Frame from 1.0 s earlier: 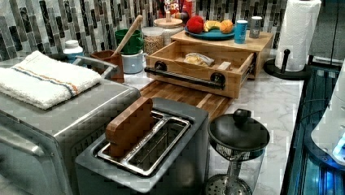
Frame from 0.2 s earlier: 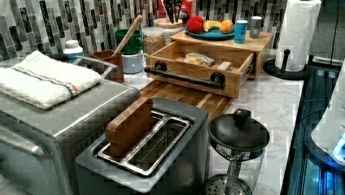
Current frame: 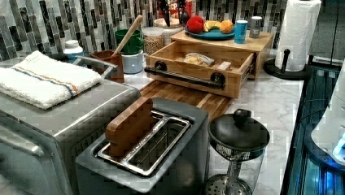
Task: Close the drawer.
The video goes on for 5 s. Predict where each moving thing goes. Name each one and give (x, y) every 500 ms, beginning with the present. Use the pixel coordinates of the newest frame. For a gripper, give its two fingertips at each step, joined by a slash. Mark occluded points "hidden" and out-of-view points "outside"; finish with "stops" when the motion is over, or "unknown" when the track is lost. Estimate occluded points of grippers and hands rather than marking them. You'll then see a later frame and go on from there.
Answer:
wooden drawer with black handle: (201, 68) (201, 68) (201, 68) (201, 68) (201, 68) (201, 68) (201, 67) (204, 65) (209, 61) (215, 56) (218, 54)
black robot gripper: (168, 26)/(181, 20) (158, 31)/(175, 23) (153, 42)/(165, 37) (157, 58)/(161, 55) (160, 79)/(163, 76) (175, 89)/(177, 87) (182, 92)/(184, 90) (178, 85)/(180, 84) (185, 80)/(187, 78) (193, 72)/(195, 70) (198, 67)/(201, 66)

